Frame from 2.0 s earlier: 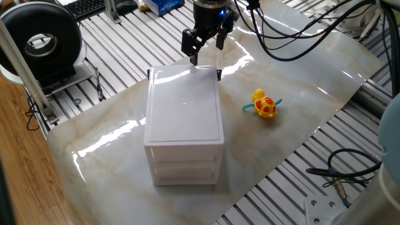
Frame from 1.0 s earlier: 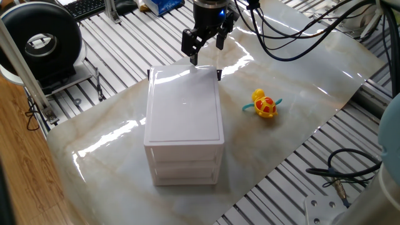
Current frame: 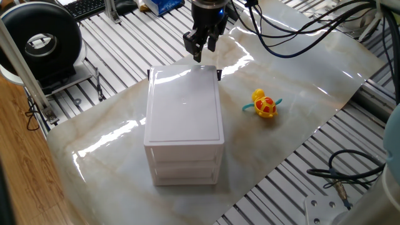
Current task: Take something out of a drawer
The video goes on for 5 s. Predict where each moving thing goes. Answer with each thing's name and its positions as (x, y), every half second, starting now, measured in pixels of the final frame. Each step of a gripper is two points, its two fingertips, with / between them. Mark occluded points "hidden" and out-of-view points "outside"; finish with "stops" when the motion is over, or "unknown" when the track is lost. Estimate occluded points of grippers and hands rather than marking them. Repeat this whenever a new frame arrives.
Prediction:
gripper: (196, 60)/(209, 50) (196, 57)/(208, 47) (199, 54)/(203, 50) (203, 51)/(203, 50) (203, 51)/(203, 50) (202, 51)/(202, 51) (200, 51)/(200, 51) (191, 58)/(199, 50) (185, 61)/(193, 53) (184, 64)/(192, 56) (184, 66)/(192, 58)

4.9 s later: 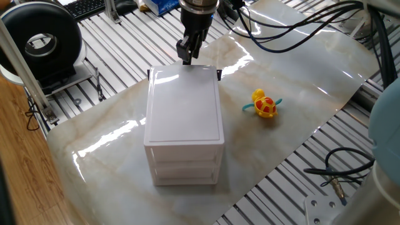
gripper: (185, 65)/(193, 56) (183, 69)/(191, 61) (182, 70)/(190, 61) (184, 67)/(191, 58) (183, 67)/(190, 58) (181, 65)/(186, 58) (182, 62)/(185, 59) (185, 58)/(186, 58) (184, 58)/(186, 55) (186, 59)/(190, 52) (186, 62)/(192, 53)

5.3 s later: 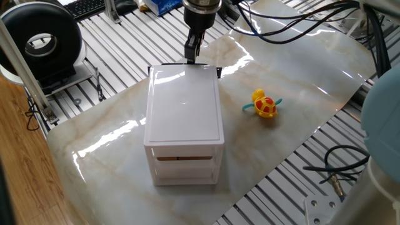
white drawer with black brackets: (184, 108) (184, 108) (185, 106) (185, 103) (185, 101) (185, 99) (186, 94) (186, 91) (186, 86) (188, 83) (188, 83)
gripper: (189, 64)/(194, 54) (189, 67)/(194, 58) (191, 68)/(195, 58) (197, 64)/(199, 55) (197, 65)/(199, 57) (194, 63)/(197, 55) (196, 58)/(199, 49) (197, 54)/(200, 46) (198, 51)/(201, 43) stops

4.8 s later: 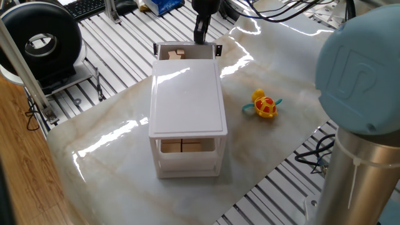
gripper: (198, 48)/(201, 40) (196, 50)/(200, 41) (195, 49)/(199, 40) (196, 45)/(200, 37) (195, 44)/(198, 35) (195, 43)/(198, 35) (195, 42)/(198, 33) (196, 38)/(199, 29) (195, 33)/(198, 25) (189, 37)/(194, 29) (185, 42)/(190, 34)

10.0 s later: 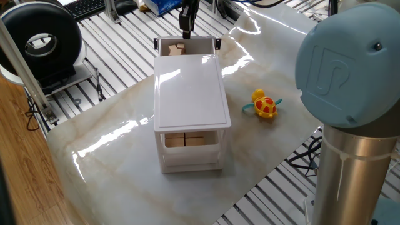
gripper: (186, 37)/(190, 30) (187, 37)/(191, 29) (186, 38)/(191, 29) (181, 38)/(188, 27) (180, 38)/(186, 28) (179, 43)/(185, 33) (178, 42)/(184, 31) (180, 39)/(185, 29) (182, 38)/(187, 29) (186, 37)/(191, 27) (187, 36)/(191, 28)

